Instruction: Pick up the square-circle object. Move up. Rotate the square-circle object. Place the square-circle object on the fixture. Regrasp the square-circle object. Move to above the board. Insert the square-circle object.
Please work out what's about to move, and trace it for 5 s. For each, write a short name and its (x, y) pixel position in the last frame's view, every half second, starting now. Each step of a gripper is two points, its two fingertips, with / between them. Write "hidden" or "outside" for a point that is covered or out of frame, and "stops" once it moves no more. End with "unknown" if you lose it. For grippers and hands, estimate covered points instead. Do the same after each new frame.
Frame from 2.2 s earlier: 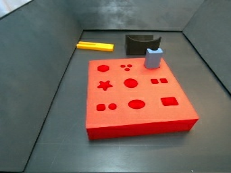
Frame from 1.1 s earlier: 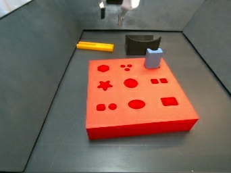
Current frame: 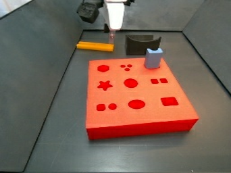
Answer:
yellow square-circle peg: (96, 46) (96, 46) (96, 46) (96, 46) (97, 44) (97, 40) (97, 34) (100, 25) (102, 17) stops
gripper: (112, 43)/(107, 34) (103, 47)/(104, 38) (95, 52)/(100, 43) (96, 50)/(98, 45) (96, 47)/(99, 43) (97, 46)/(99, 42) (97, 37)/(99, 34) (102, 27)/(104, 23) (102, 21)/(105, 18) (100, 21)/(106, 18) (99, 20)/(107, 18)

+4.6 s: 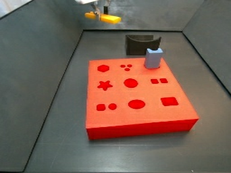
yellow square-circle peg: (103, 18) (103, 18) (103, 22) (102, 26) (102, 33) (102, 41) (102, 44) stops
gripper: (100, 20)/(107, 18) (99, 20)/(107, 18) (99, 20)/(108, 19) (98, 23)/(108, 23) (99, 34)/(107, 34) (99, 42)/(108, 41) (95, 41)/(114, 41) (94, 30)/(114, 30) (93, 21)/(114, 20) (94, 26)/(112, 22) (96, 27)/(110, 21)

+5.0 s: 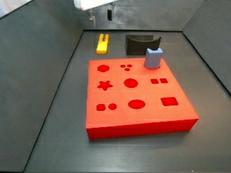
gripper: (96, 27)/(110, 21) (99, 28)/(107, 20) (103, 28)/(104, 20) (106, 28)/(100, 21) (110, 27)/(97, 21) (112, 26)/(95, 22) (113, 24)/(93, 23) (113, 25)/(93, 25) (113, 35)/(93, 35) (113, 43)/(94, 42) (108, 44)/(100, 44)

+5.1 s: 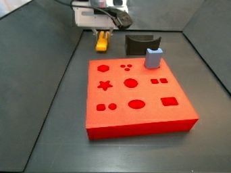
yellow square-circle peg: (102, 42) (102, 31) (101, 18) (101, 6) hidden hidden hidden (138, 1) (142, 2) (146, 4) (145, 12)
gripper: (108, 42)/(100, 42) (108, 32)/(99, 32) (108, 21)/(99, 21) (108, 8)/(98, 8) outside outside outside outside (150, 4)/(138, 5) (153, 4)/(142, 5) (151, 19)/(140, 19)

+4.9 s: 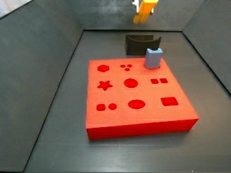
yellow square-circle peg: (145, 10) (145, 23) (144, 36) (143, 39) stops
gripper: (151, 15)/(140, 15) (149, 33)/(140, 33) (149, 40)/(140, 40) (157, 36)/(135, 36) (160, 18)/(137, 18) (157, 13)/(133, 12) (144, 12)/(119, 11) (127, 23)/(103, 21) (124, 39)/(102, 34) (122, 41)/(105, 31) (119, 42)/(110, 28)

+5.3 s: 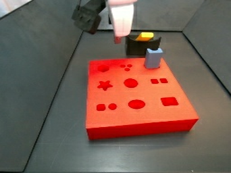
yellow square-circle peg: (143, 40) (143, 40) (143, 40) (143, 40) (143, 40) (143, 38) (145, 27) (151, 14) (154, 2) (154, 1) hidden
gripper: (118, 42)/(113, 26) (115, 43)/(115, 24) (123, 43)/(123, 23) (133, 43)/(133, 23) (142, 43)/(141, 23) (148, 43)/(147, 23) (150, 29)/(150, 20) (156, 10)/(156, 1) outside outside outside

